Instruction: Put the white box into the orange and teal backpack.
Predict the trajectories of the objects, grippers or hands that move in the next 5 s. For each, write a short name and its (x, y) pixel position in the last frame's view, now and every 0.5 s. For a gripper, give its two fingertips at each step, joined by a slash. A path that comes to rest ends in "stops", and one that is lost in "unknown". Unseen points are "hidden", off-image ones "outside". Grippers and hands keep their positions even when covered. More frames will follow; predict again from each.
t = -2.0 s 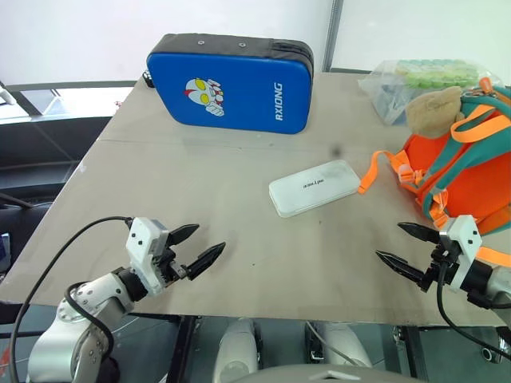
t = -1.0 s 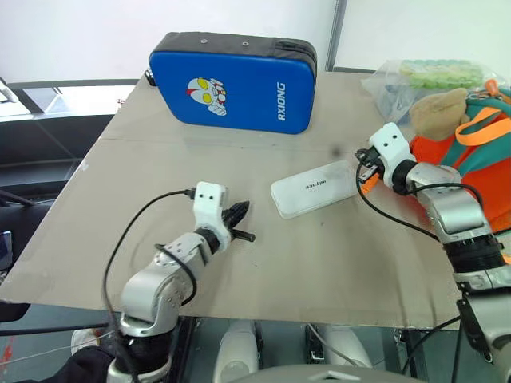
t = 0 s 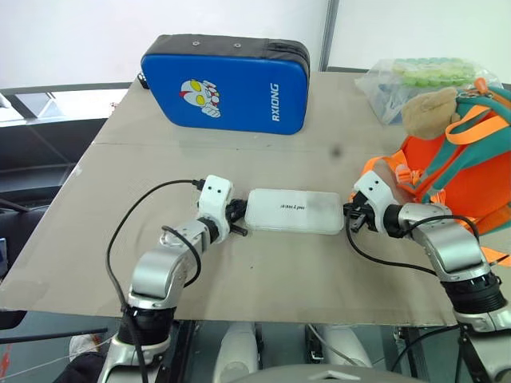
white flat box: (294, 211) (296, 218) (294, 225) (285, 231) (271, 236) (272, 219) (272, 202) (266, 185) (247, 162) (201, 138) (176, 149)
orange and teal backpack: (469, 160) (469, 160) (469, 160) (469, 160) (469, 160) (469, 160) (469, 160) (464, 155) (447, 136) (352, 113) (329, 141)
beige plush keychain: (434, 113) (434, 113) (434, 113) (434, 113) (434, 113) (434, 113) (434, 113) (423, 105) (392, 79) (304, 67) (281, 138)
left gripper: (251, 201)/(252, 205) (250, 213)/(254, 213) (255, 224)/(259, 220) (256, 234)/(260, 229) (258, 238)/(262, 231) (259, 222)/(263, 216) (260, 206)/(264, 200) (255, 191)/(259, 184) (240, 170)/(242, 164) (198, 146)/(198, 141) (171, 156)/(172, 154)
right gripper: (341, 207)/(340, 211) (342, 207)/(341, 211) (339, 208)/(339, 213) (331, 212)/(330, 216) (324, 215)/(322, 220) (384, 204)/(367, 210) (444, 193)/(412, 201) (452, 151)/(417, 154) (407, 97)/(386, 101) (336, 95)/(329, 95) (315, 152)/(309, 154)

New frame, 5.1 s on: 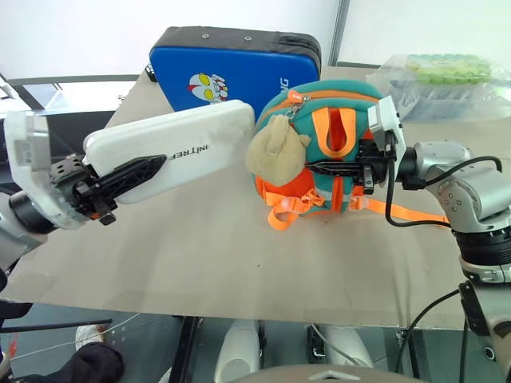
white flat box: (171, 151) (196, 146) (299, 145) hidden hidden hidden hidden hidden hidden hidden hidden
orange and teal backpack: (324, 147) (328, 150) (331, 153) (333, 152) (324, 143) (324, 142) (317, 136) (304, 126) (326, 121) (350, 115) (351, 121)
beige plush keychain: (276, 152) (278, 155) (276, 154) (278, 153) (291, 148) (280, 144) (241, 108) (228, 188) (257, 181) (278, 172) (277, 165)
left gripper: (165, 158)/(167, 156) (186, 153)/(189, 152) (292, 149)/(295, 152) (300, 144)/(305, 153) (234, 127)/(252, 147) (270, 133)/(287, 152) (232, 105)/(239, 105) (223, 190)/(227, 186) (246, 182)/(256, 182) (260, 170)/(279, 177) (220, 188)/(246, 201)
right gripper: (311, 164)/(305, 166) (313, 170)/(307, 173) (310, 177)/(303, 180) (308, 176)/(303, 179) (303, 160)/(299, 163) (303, 158)/(299, 161) (308, 140)/(304, 144) (328, 94)/(324, 98) (356, 99)/(346, 106) (386, 105)/(366, 117) (413, 154)/(384, 176)

